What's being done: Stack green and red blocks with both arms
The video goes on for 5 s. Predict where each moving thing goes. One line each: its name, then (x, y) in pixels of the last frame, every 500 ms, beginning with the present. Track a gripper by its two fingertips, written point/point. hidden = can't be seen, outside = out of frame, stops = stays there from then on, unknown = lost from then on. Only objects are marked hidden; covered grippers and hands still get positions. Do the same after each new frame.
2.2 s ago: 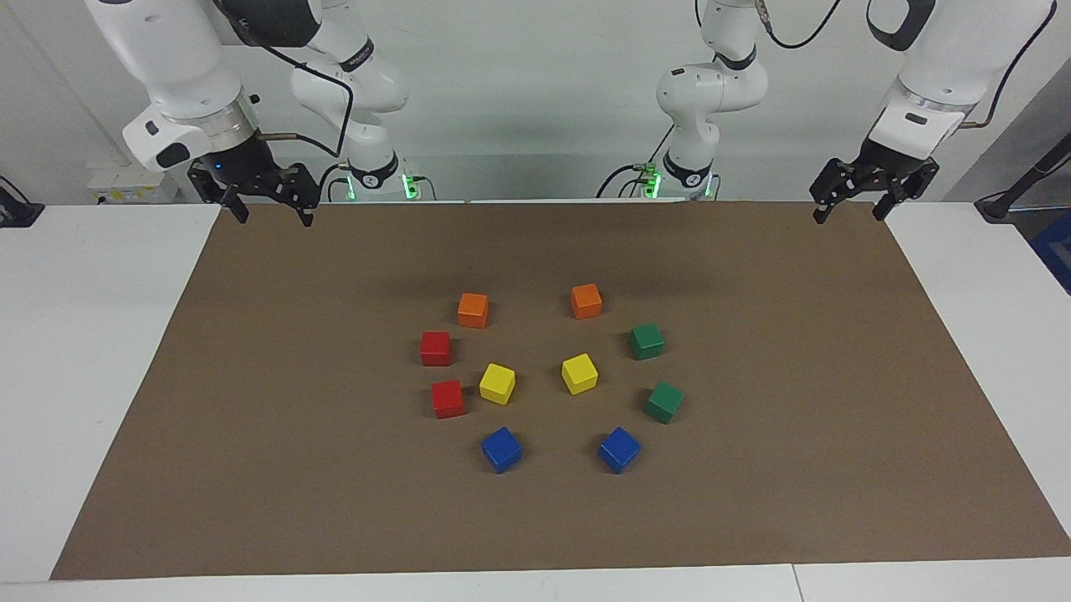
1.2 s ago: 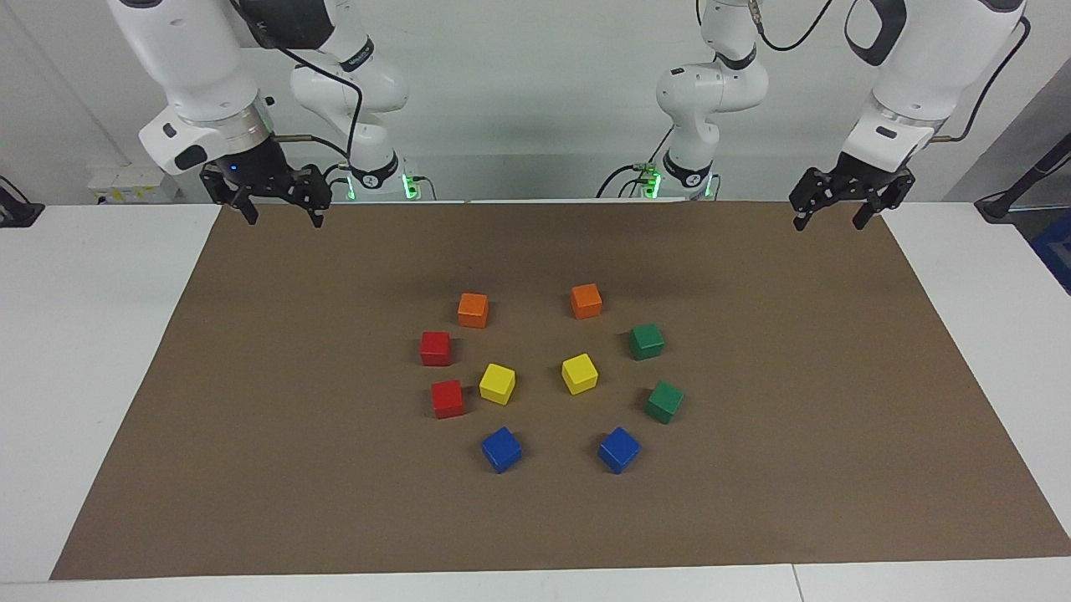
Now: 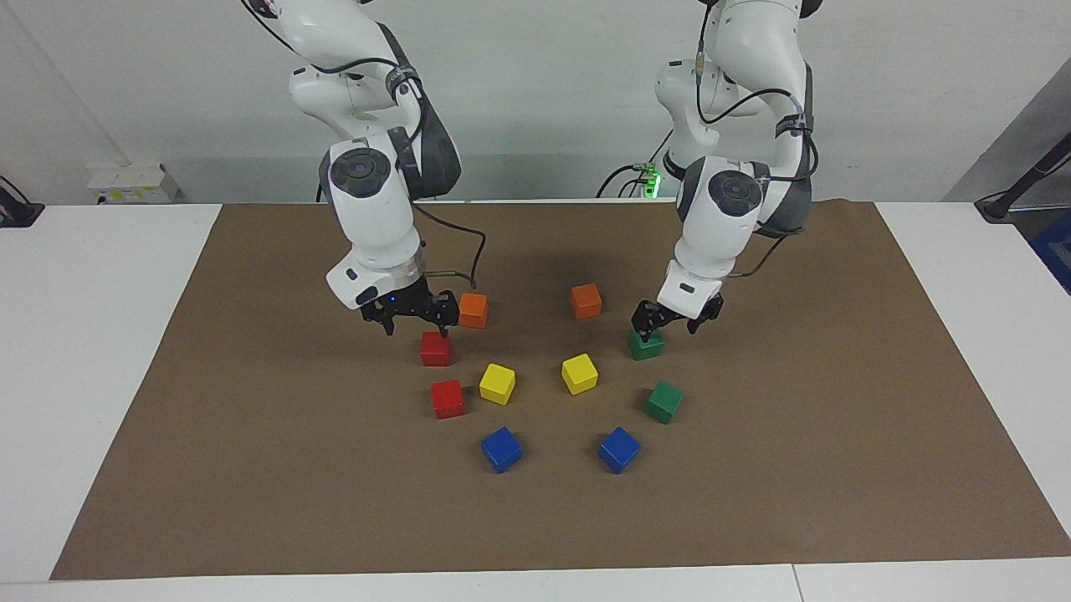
red block: (435, 348) (435, 348) (435, 348) (435, 348) (435, 348) (430, 348) (338, 354) (291, 366) (298, 373) stops
green block: (646, 341) (646, 341) (646, 341) (645, 345) (707, 339) (811, 318) (836, 319) (833, 328) stops
robot's left gripper: (646, 340)/(689, 332) (622, 348)/(662, 338) (620, 347)/(657, 338) (629, 350)/(652, 344) (670, 349)/(694, 344) (804, 317)/(830, 314) (827, 321)/(852, 319) (822, 329)/(848, 328) (816, 333)/(840, 332) (812, 333)/(843, 332) (835, 321)/(883, 322)
robot's right gripper: (392, 333)/(442, 336) (396, 339)/(443, 341) (397, 340)/(444, 342) (401, 343)/(445, 346) (407, 348)/(451, 351) (420, 354)/(446, 355) (311, 360)/(341, 358) (277, 370)/(306, 367) (288, 378)/(316, 375) stops

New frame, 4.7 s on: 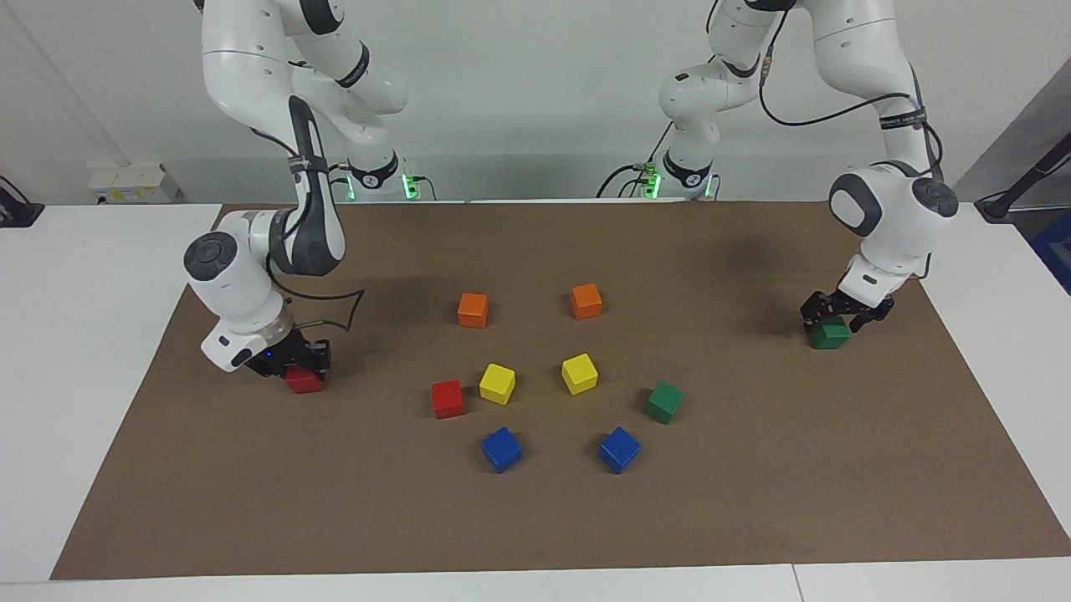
red block: (447, 398) (447, 398) (447, 398) (447, 398) (447, 398) (447, 398) (447, 398) (447, 398) (447, 399) (439, 393) (391, 369)
green block: (664, 401) (664, 401) (664, 401) (664, 401) (664, 401) (664, 401) (668, 399) (724, 374) (825, 328) (855, 312) (852, 315)
robot's left gripper: (811, 330)/(853, 330) (818, 326)/(867, 325) (722, 371)/(753, 346) (699, 424)/(712, 386) (683, 430)/(697, 392) (666, 427)/(679, 391) (668, 421)/(676, 400) (712, 398)/(730, 382) (824, 332)/(852, 325) (853, 319)/(879, 317) (838, 326)/(864, 323)
robot's right gripper: (291, 381)/(319, 378) (292, 381)/(320, 378) (289, 384)/(323, 380) (277, 375)/(326, 369) (299, 337)/(357, 329) (389, 368)/(445, 364) (399, 397)/(453, 393) (413, 400)/(463, 396) (421, 402)/(470, 397) (429, 398)/(460, 394) (376, 365)/(408, 363)

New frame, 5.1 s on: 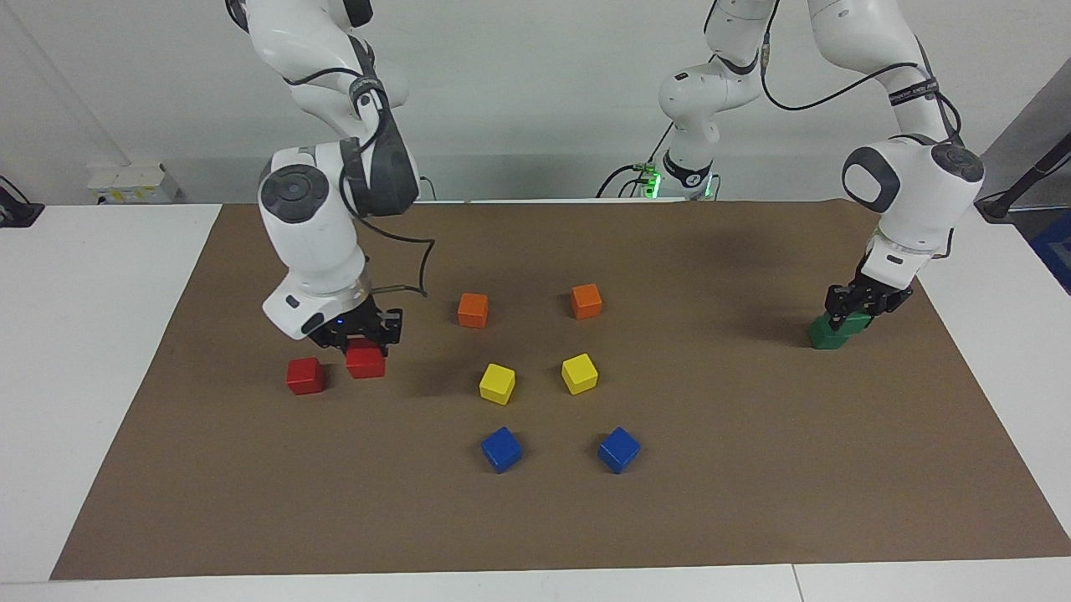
red block: (365, 358) (280, 343) (281, 348) (286, 357) (291, 361) stops
robot's left gripper: (838, 327)/(863, 324) (837, 328)/(862, 325) (833, 329)/(858, 327) (832, 330)/(857, 327) (825, 326)/(868, 323) (852, 317)/(899, 314) (865, 287)/(917, 285) (852, 248)/(905, 246) (847, 241)/(899, 236) (847, 237)/(900, 232) (836, 238)/(889, 234)
robot's right gripper: (348, 354)/(380, 352) (264, 340)/(295, 338) (268, 345)/(298, 343) (273, 354)/(303, 352) (279, 356)/(308, 354) stops

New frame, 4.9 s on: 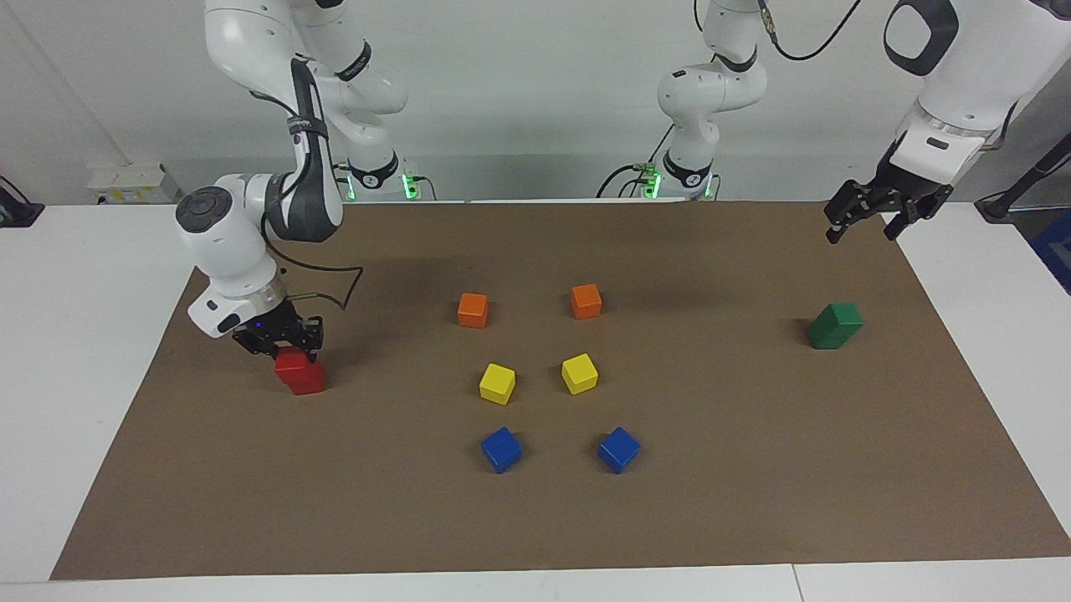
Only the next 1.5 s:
robot's right gripper: (281, 362)/(310, 360) (274, 361)/(316, 358) (278, 353)/(327, 349) (266, 297)/(322, 295)

